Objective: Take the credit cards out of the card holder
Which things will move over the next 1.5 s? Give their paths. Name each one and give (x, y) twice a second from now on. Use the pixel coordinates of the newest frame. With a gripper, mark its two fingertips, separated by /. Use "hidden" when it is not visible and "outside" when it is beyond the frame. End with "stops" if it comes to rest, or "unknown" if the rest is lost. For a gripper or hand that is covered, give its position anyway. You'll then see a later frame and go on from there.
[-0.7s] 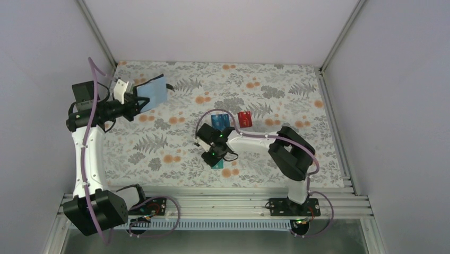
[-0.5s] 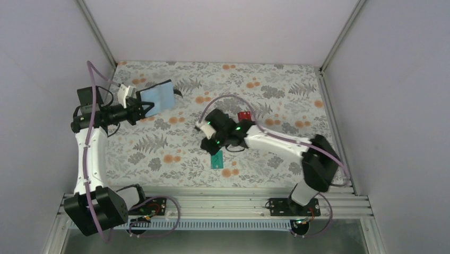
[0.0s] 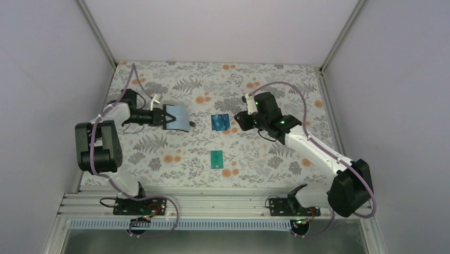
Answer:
black card holder with light blue sleeves: (177, 118) (177, 124) stops
robot's left gripper: (174, 119)/(175, 119) (163, 118)/(175, 115) (119, 91)/(142, 92) (133, 115)/(155, 115)
robot's right gripper: (234, 117)/(240, 116) (242, 114)/(255, 112) (291, 93)/(312, 98) (286, 116)/(306, 119)

